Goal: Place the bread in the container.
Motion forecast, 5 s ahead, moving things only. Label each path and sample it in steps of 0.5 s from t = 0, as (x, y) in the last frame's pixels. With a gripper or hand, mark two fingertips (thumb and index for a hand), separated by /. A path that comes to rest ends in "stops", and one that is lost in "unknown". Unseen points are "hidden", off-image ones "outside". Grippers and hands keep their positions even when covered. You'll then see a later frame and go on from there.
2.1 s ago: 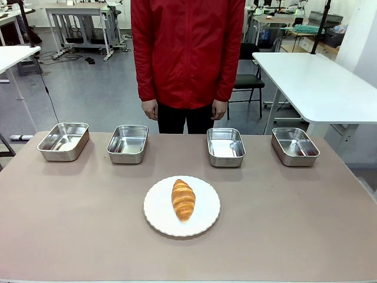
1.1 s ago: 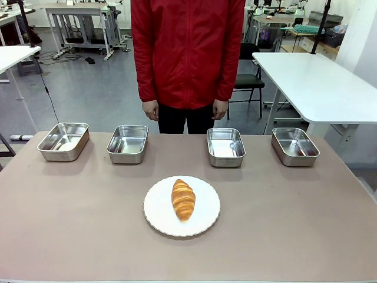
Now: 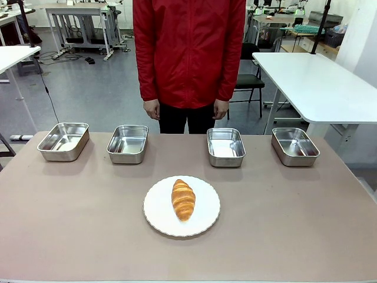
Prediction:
hand on the left: (158, 117)/(156, 119) (159, 117)/(156, 119) (159, 117)/(157, 119) (159, 117)/(157, 119) (159, 117)/(156, 119) (158, 117)/(156, 119) (158, 117)/(156, 119) (154, 118)/(151, 121) (129, 118)/(120, 124) (100, 116)/(86, 121) (97, 116)/(81, 122)
hand on the right: (214, 116)/(214, 119) (215, 116)/(215, 119) (215, 116)/(215, 119) (215, 116)/(215, 119) (215, 116)/(215, 119) (214, 116)/(214, 119) (214, 116)/(214, 119) (214, 116)/(214, 119) (214, 116)/(214, 119) (216, 116)/(216, 119) (225, 113)/(226, 116)

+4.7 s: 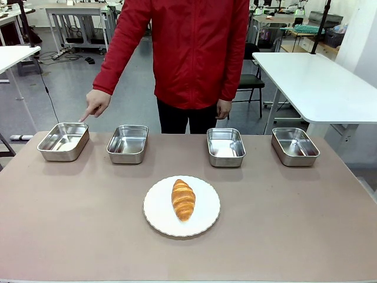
hand on the right: (217, 116)/(217, 119) (231, 112)/(232, 115) (236, 111)/(236, 113) (229, 112)/(229, 115) (219, 113)/(218, 116) (213, 115)/(212, 118) stops
robot's left gripper: outside outside outside (14, 45)/(11, 39) (104, 78)/(89, 74) (138, 111)/(117, 107) (140, 109)/(119, 105) (180, 147)/(151, 147) (198, 172)/(167, 174) (197, 176)/(166, 178) (195, 192)/(165, 193)

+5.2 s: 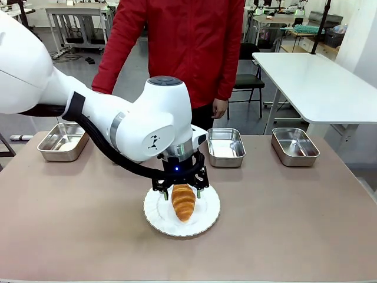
golden croissant: (183, 200) (183, 200) (183, 200) (184, 199) (184, 198) (171, 171) (117, 140) (93, 133) (79, 132) (47, 130) (54, 128)
robot's left gripper: (198, 198)/(169, 198) (197, 198)/(167, 199) (198, 200)/(170, 200) (192, 200)/(176, 201) (191, 198)/(178, 199) (183, 173)/(170, 174) (117, 138)/(105, 136) (110, 135)/(98, 134) (88, 132)/(77, 130) (59, 132)/(49, 130) (66, 130)/(57, 128)

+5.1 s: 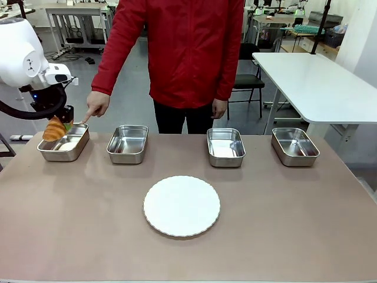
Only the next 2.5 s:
golden croissant: (56, 127) (64, 134) (70, 139) stops
hand on the left: (98, 116)/(82, 123) (98, 116)/(82, 123) (98, 116)/(82, 123) (99, 117)/(82, 122) (110, 118)/(93, 120) (152, 116)/(152, 121)
robot's left gripper: (67, 130)/(58, 127) (75, 129)/(57, 125) (76, 128)/(56, 123) (77, 128)/(56, 124) (78, 127)/(57, 123) (75, 111)/(53, 108)

